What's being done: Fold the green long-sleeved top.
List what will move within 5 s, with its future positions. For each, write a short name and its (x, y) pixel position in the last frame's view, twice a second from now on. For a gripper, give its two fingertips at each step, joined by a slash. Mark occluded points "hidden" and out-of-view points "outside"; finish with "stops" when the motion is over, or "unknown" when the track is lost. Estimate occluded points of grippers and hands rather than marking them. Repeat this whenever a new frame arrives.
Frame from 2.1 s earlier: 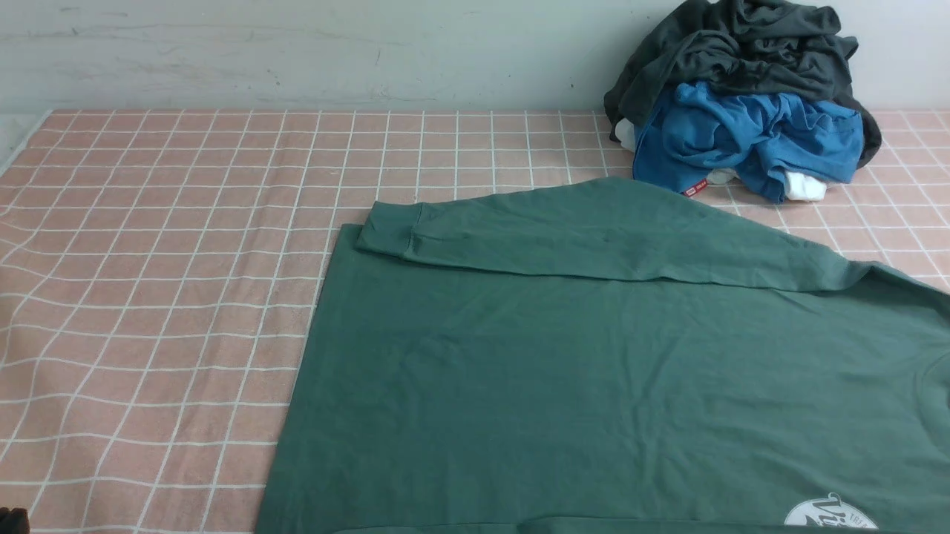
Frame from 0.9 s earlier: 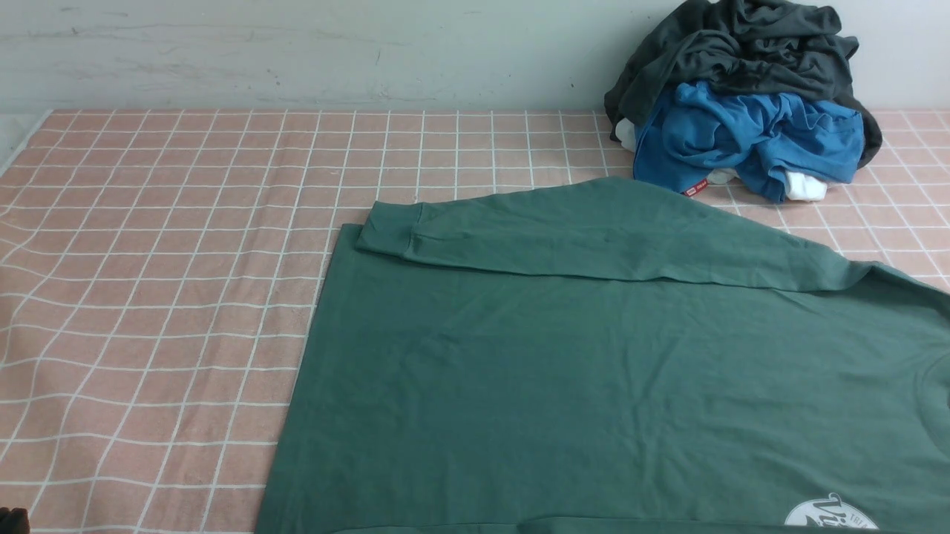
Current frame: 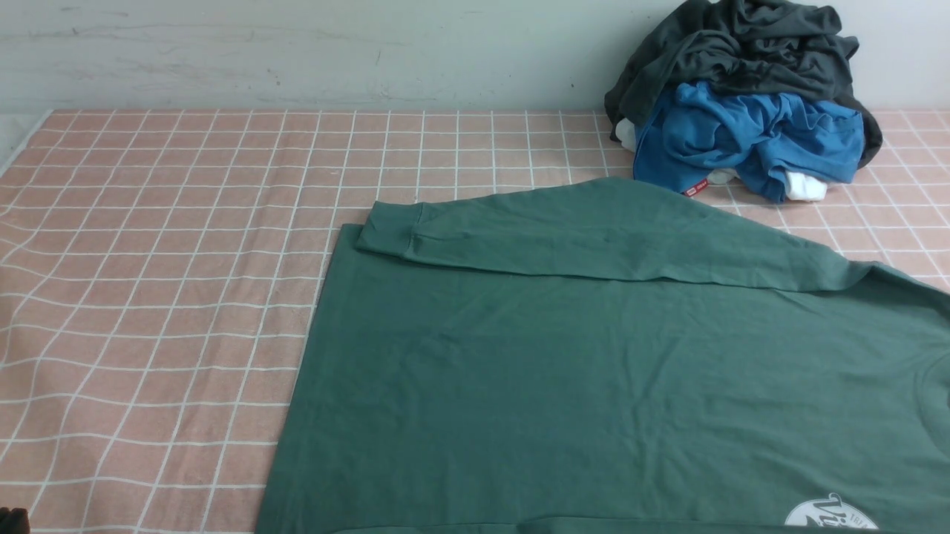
robot's left gripper: (21, 527)/(21, 527) (21, 527)/(21, 527) (1, 526)/(1, 526) outside (68, 489)/(68, 489) (105, 474)/(105, 474) outside (335, 523)/outside (344, 504)/(346, 506) (392, 290)/(395, 293) (358, 272)/(387, 300)
robot's right gripper: outside outside outside outside outside outside (843, 482)/(843, 482) (885, 529)/(885, 529) (864, 485)/(864, 485) (866, 465)/(866, 465) (857, 438)/(857, 438)

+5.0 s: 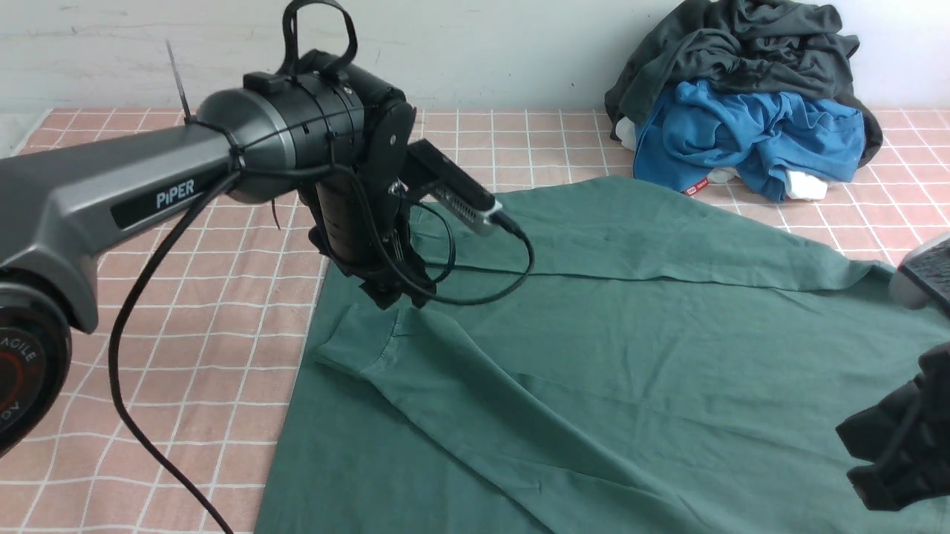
green long-sleeved top: (616, 375) (616, 375) (616, 375) (612, 372) (608, 379) (603, 396) stops
robot's left gripper: (358, 272)/(387, 300) (351, 223)/(391, 231) (367, 235)/(395, 239) (383, 202)/(386, 202) (336, 213)/(340, 213) (267, 424)/(274, 424) outside outside outside outside outside
robot's right gripper: (857, 438)/(857, 438) (816, 350)/(816, 350) (795, 366)/(795, 366) (795, 363)/(795, 363) (856, 313)/(856, 313) (853, 327)/(853, 327) (808, 459)/(808, 459) outside outside outside outside

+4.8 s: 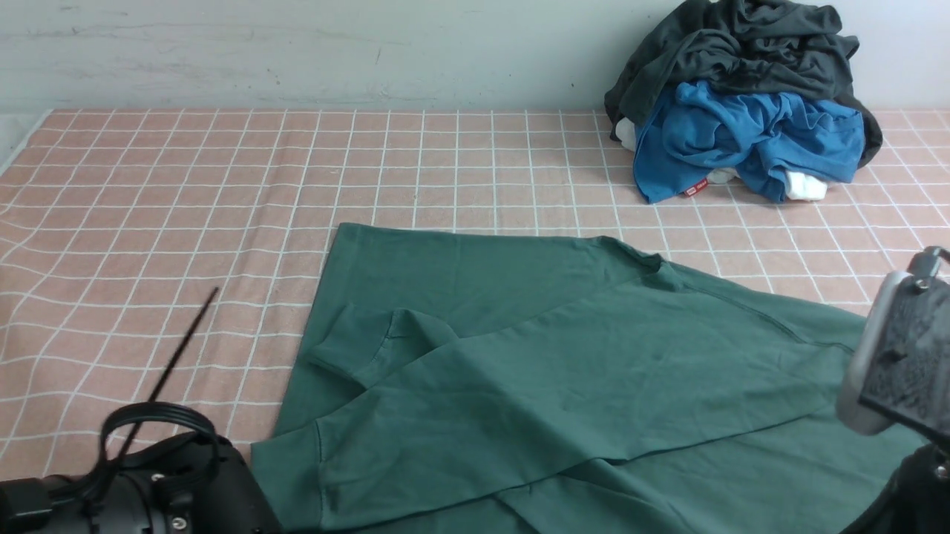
green long-sleeved top: (600, 399) (594, 402) (589, 405) (585, 408) (582, 404) (562, 362) (567, 341) stops
robot's left gripper: outside outside outside outside outside (213, 286)/(215, 289) (305, 205)/(307, 207) (289, 208)/(315, 229) (286, 195)/(306, 209) (307, 221)/(307, 221) (332, 375)/(332, 375)
robot's right gripper: outside outside outside outside outside (825, 308)/(826, 306) (769, 263)/(770, 261) (771, 258)/(794, 244) (597, 325)/(611, 314) (718, 206)/(730, 203) (865, 261)/(881, 257)

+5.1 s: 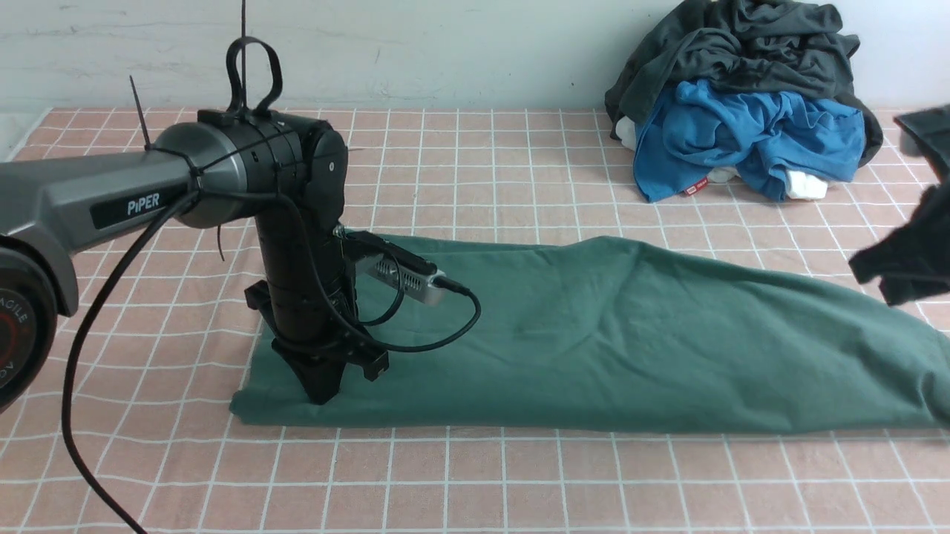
green long-sleeved top: (567, 337) (567, 337) (567, 337) (631, 326) (549, 317) (519, 341) stops
robot's left gripper: (325, 394)/(325, 394) (325, 398)/(325, 398) (327, 396)/(327, 396) (274, 275)/(274, 275) (155, 156)/(155, 156) (10, 381)/(10, 381) outside outside stops
robot's right gripper: (894, 293)/(910, 290) outside (938, 394)/outside outside (578, 167)/(584, 163) (373, 307)/(387, 302) (381, 246)/(426, 221) (580, 270)/(600, 251) (763, 355)/(769, 346) (848, 393)/(848, 393) (909, 410)/(909, 410)

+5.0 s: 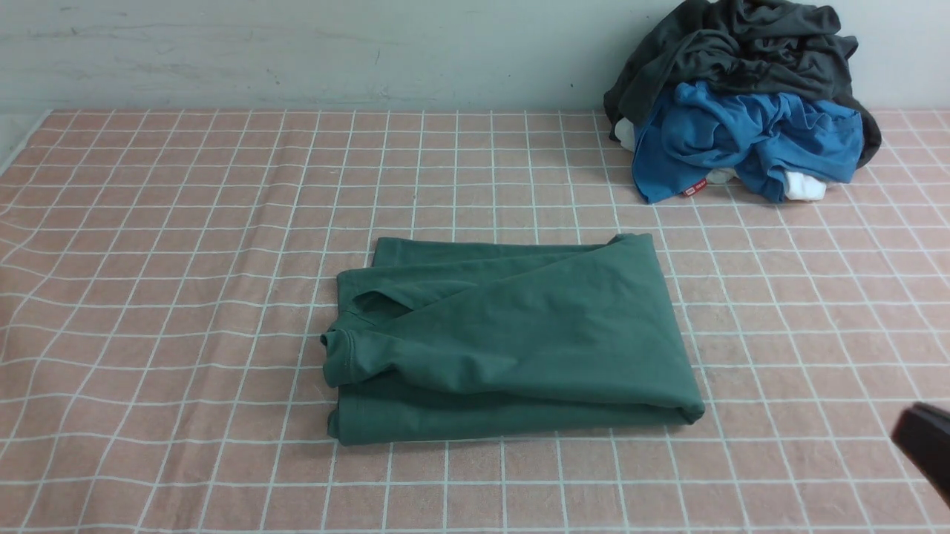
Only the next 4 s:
robot's left gripper: outside outside outside outside outside outside (5, 531)/(6, 531) stops
robot's right gripper: (909, 410)/(909, 410) outside outside stops

